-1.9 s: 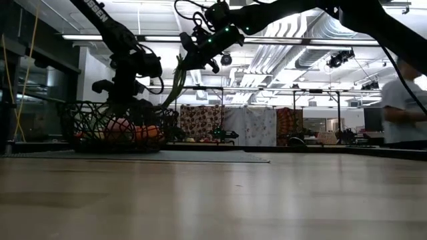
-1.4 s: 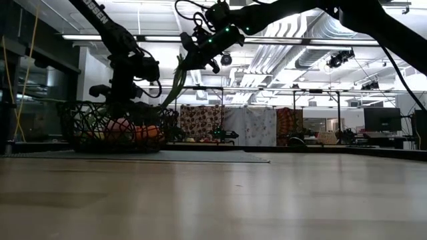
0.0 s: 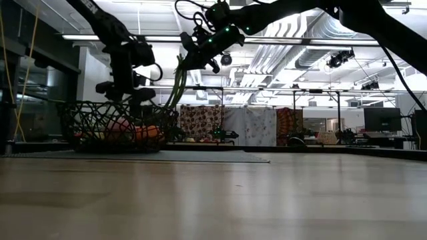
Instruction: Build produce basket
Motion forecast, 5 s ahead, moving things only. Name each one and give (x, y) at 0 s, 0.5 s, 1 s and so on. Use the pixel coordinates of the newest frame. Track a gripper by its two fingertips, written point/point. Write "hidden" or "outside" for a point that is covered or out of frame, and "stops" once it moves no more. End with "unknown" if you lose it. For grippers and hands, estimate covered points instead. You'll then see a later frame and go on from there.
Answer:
bunch of green stalks: (173, 95) (173, 95) (167, 90) (161, 89) (157, 99) (153, 109) (150, 116) (152, 113) (154, 112) (151, 116) (151, 116)
robot's left gripper: (122, 114)/(134, 117) (125, 108)/(138, 108) (139, 63)/(150, 56) (132, 25)/(140, 13) (136, 20)/(144, 6) (138, 16)/(146, 1) stops
robot's right gripper: (181, 67)/(182, 68) (181, 67)/(182, 68) (172, 60)/(173, 61) (159, 62)/(160, 62) (148, 91)/(148, 90) (148, 103)/(148, 102) (150, 104)/(150, 103) (154, 108)/(154, 101) (153, 94)/(153, 91) (148, 88)/(148, 88) (179, 57)/(180, 64)

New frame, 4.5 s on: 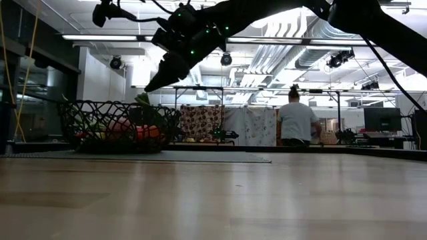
robot's left gripper: (136, 18)/(144, 3) (137, 16)/(145, 2) (127, 21)/(131, 4) (131, 18)/outside (145, 5)/outside outside outside outside outside stops
robot's right gripper: (148, 88)/(148, 88) (179, 57)/(180, 64) (205, 48)/(204, 60) (213, 48)/(213, 61) (254, 13)/(257, 34) outside outside (311, 3)/(315, 36) outside outside outside

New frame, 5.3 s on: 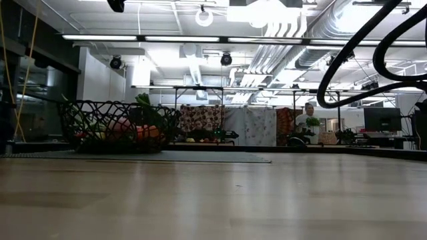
cluster of orange fruit: hidden hidden hidden (275, 51) (252, 27) (226, 7) (207, 1) (207, 0) hidden hidden (198, 1)
robot's right gripper: outside outside outside (315, 48)/(315, 48) outside outside outside outside outside outside outside

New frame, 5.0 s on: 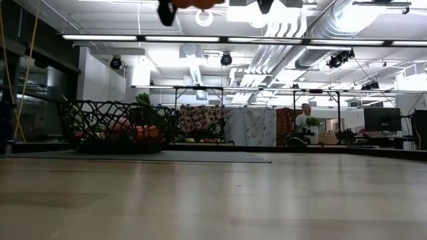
cluster of orange fruit: (198, 1) hidden hidden hidden (140, 58) (119, 112) (123, 116) (128, 128) (129, 136) stops
robot's left gripper: outside outside outside outside (150, 53)/(150, 53) (131, 107)/(131, 107) (138, 109)/(139, 109) (137, 104)/(143, 101) (151, 21)/(153, 8) outside outside
robot's right gripper: outside outside/(266, 2) outside outside outside outside outside outside outside outside/(268, 0) outside/(268, 2)

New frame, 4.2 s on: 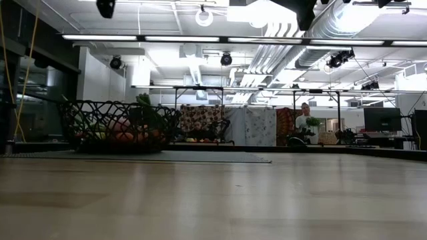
robot's left gripper: outside outside outside outside outside outside outside (2, 16)/outside outside outside outside
robot's right gripper: outside outside/(268, 3) outside/(268, 1) outside outside outside/(268, 0) outside/(268, 1) outside/(268, 3) outside/(269, 8) stops

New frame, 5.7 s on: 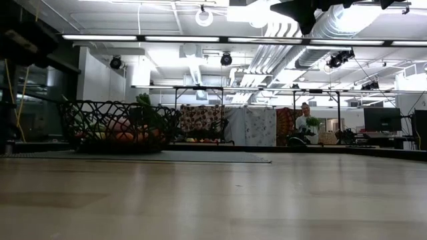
robot's left gripper: outside (1, 59)/outside outside outside outside outside outside outside outside outside outside
robot's right gripper: outside/(269, 9) outside/(269, 10) outside/(270, 12) outside/(270, 14) outside/(270, 15) outside/(271, 15) outside/(271, 16) outside/(271, 16) outside/(271, 16) outside/(271, 16) outside/(272, 20)

